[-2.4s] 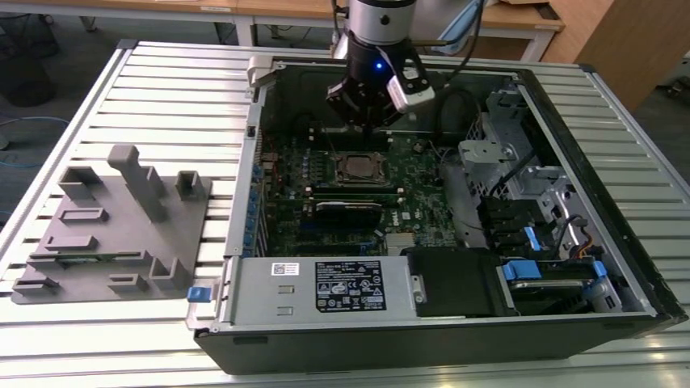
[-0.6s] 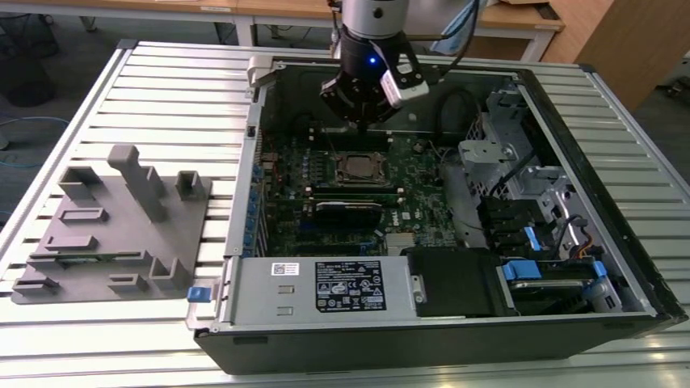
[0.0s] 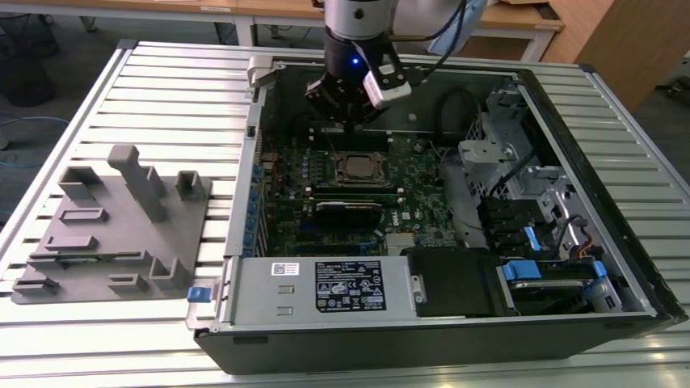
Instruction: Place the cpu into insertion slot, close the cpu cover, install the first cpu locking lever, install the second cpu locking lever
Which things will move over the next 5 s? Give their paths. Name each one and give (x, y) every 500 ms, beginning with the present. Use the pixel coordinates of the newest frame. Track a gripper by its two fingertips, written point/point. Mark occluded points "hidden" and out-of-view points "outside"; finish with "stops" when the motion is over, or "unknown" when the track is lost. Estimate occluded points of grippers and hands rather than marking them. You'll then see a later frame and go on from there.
gripper: (348, 170)/(347, 170) (339, 171)/(339, 171) (332, 172)/(332, 172) (327, 172)/(327, 172) (325, 173)/(325, 173) (325, 170)/(324, 170) (324, 165)/(324, 165) (323, 165)/(323, 165) (318, 165)/(318, 165) stops

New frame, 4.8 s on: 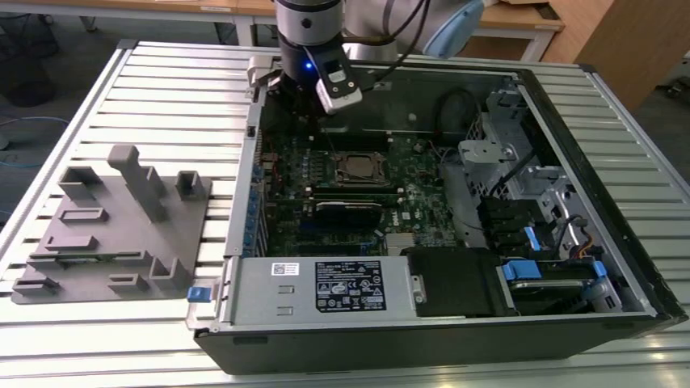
metal CPU locking lever: (328, 138) (328, 138) (328, 138) (328, 138) (328, 138) (329, 137) (332, 136) (339, 137) (349, 141) stops
gripper: (314, 164)/(314, 164) (313, 163)/(313, 163) (313, 162)/(313, 162) (313, 160)/(313, 160) (314, 159)/(313, 159) (317, 158)/(316, 158) (322, 158)/(322, 158) (330, 158)/(329, 158) (338, 158)/(337, 158) stops

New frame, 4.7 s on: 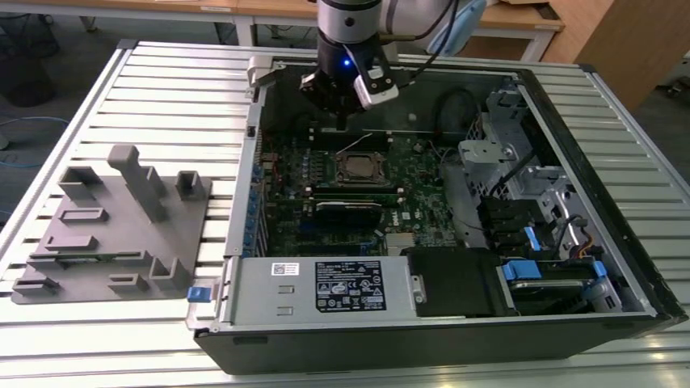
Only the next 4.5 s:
gripper: (340, 159)/(340, 159) (341, 163)/(341, 163) (346, 164)/(346, 164) (350, 166)/(349, 166) (349, 163)/(349, 163) (350, 165)/(350, 165) (353, 167)/(353, 167) stops

